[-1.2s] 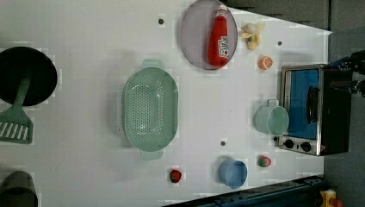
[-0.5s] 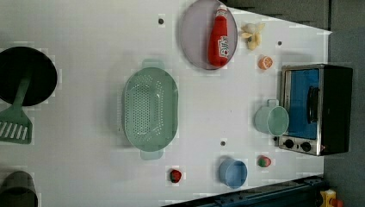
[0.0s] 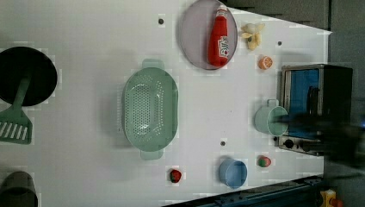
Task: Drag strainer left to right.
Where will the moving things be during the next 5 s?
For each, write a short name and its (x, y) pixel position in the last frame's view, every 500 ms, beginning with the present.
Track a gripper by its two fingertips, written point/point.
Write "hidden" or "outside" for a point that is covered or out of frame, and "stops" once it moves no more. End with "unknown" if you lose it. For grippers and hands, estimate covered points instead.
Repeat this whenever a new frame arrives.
green oval strainer: (150, 109) (150, 109) (150, 109) (152, 111) (155, 113) (159, 113) (175, 109) (189, 107) (206, 106) (222, 105) (235, 106)
black robot gripper: (271, 120)/(294, 145) (174, 130)/(195, 153) (157, 112)/(169, 140) (159, 110)/(169, 137) (161, 108)/(169, 134) (166, 105)/(171, 131) (183, 100)/(185, 126) (198, 97)/(199, 123) (212, 96)/(214, 120) (227, 95)/(228, 119) (239, 95)/(240, 119)

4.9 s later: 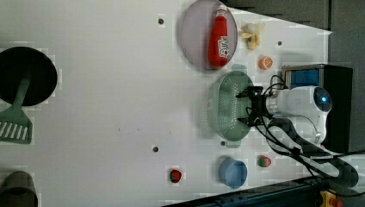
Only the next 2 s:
green oval strainer: (232, 106) (242, 106) (244, 106) (247, 107) (248, 107)
black robot gripper: (236, 96)/(237, 120) (248, 94)/(250, 117) (258, 91)/(264, 114) (267, 89)/(277, 111) (272, 88)/(284, 110)

